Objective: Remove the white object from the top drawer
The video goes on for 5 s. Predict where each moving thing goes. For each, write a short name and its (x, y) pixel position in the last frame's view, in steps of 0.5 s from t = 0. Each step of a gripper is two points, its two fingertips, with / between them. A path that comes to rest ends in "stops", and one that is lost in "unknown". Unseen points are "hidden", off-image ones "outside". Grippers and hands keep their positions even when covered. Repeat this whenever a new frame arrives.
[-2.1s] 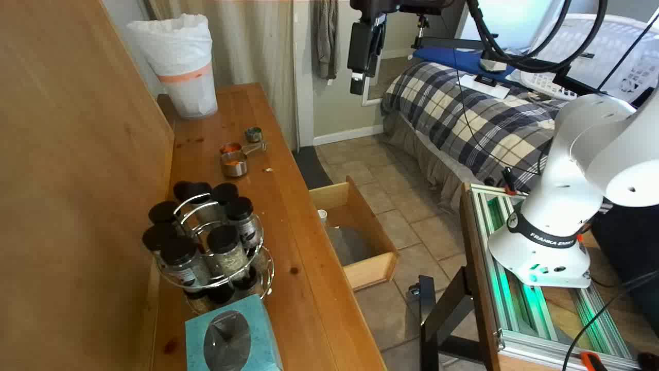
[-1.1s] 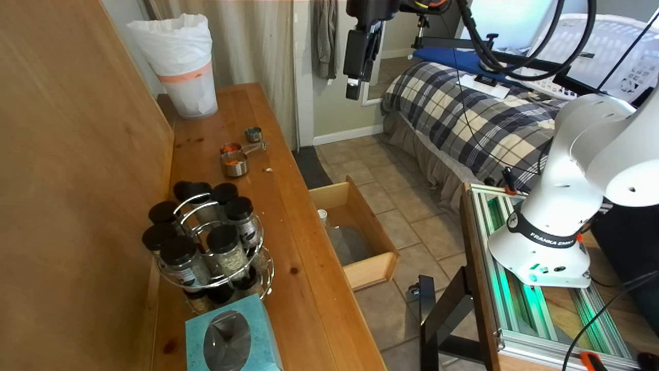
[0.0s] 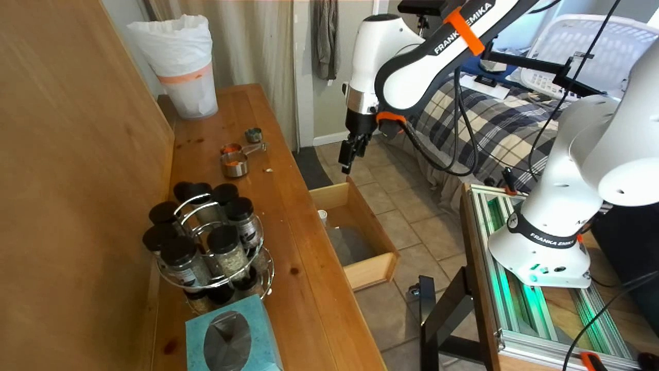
gripper: (360, 155)/(346, 171) (361, 159)/(348, 175) (358, 166)/(345, 183) (351, 189)/(340, 206) (346, 197)/(339, 214) (344, 197)/(339, 215) (343, 197)/(338, 214) (338, 205)/(333, 222) (334, 207)/(328, 224) (328, 208)/(322, 225) (322, 215)/(319, 223)

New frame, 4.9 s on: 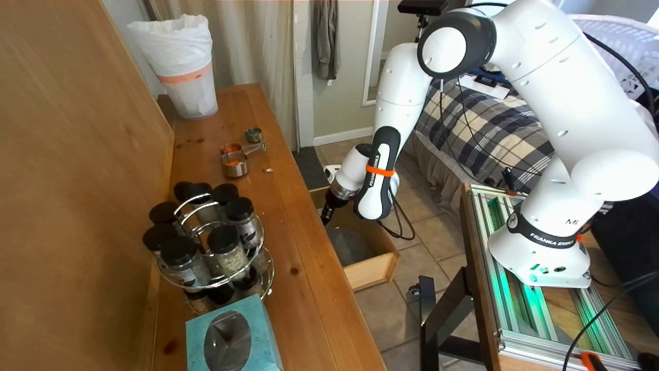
small white bottle: (321, 218) (321, 217) (322, 208) (331, 196) (329, 174) (297, 145) (291, 135) (283, 140) (258, 156) (234, 173) (214, 186)
gripper: (324, 213)/(320, 224) (321, 214)/(318, 223) (322, 205)/(320, 214) (335, 193)/(334, 201) (329, 170)/(329, 179) (298, 137)/(295, 145) (293, 130)/(290, 137) (290, 133)/(287, 141) (256, 152)/(256, 162) (232, 164)/(233, 175) (214, 180)/(215, 191)

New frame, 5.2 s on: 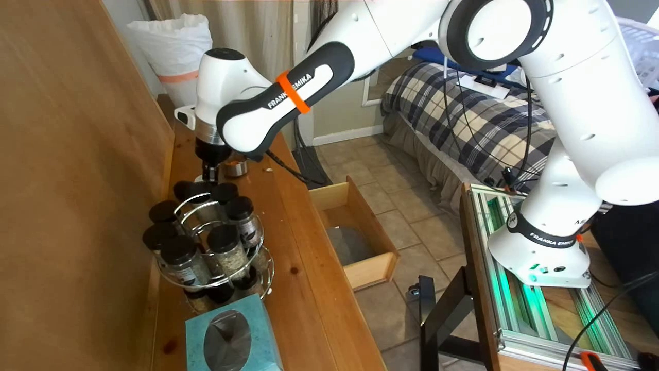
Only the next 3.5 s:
small white bottle: (206, 192) (196, 193) (185, 197) (180, 201) stops
gripper: (209, 184)/(210, 195) (199, 186)/(198, 197) (188, 190)/(187, 201) (182, 190)/(181, 205) (188, 177)/(189, 199) (192, 179)/(196, 198) (215, 144)/(221, 158) (239, 102)/(238, 115)

